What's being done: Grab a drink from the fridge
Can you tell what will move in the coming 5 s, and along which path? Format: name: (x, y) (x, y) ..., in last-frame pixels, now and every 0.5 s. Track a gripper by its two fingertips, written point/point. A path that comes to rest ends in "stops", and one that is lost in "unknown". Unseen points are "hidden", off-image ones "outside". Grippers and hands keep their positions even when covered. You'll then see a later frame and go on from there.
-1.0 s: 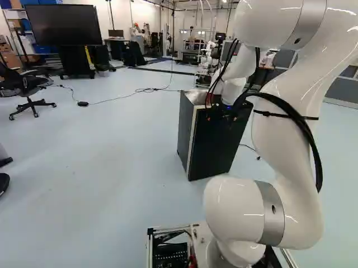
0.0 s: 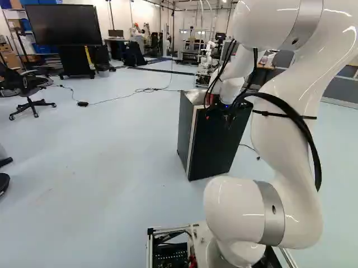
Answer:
robot's right gripper: (208, 118)/(227, 119) (208, 118)/(228, 119) (208, 121)/(229, 122) (206, 115)/(227, 115) (201, 104)/(222, 103) (199, 93)/(219, 92) (200, 95)/(219, 94) (202, 95)/(219, 94) (207, 92)/(214, 92) (208, 87)/(215, 87) (208, 85)/(215, 85)

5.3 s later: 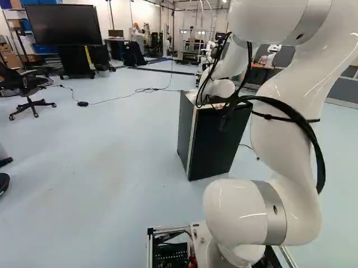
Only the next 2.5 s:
robot's right gripper: (207, 86)/(214, 85) (204, 88)/(212, 88) (201, 93)/(209, 93) (196, 102)/(205, 101) (194, 110)/(202, 110) (192, 117)/(201, 116)

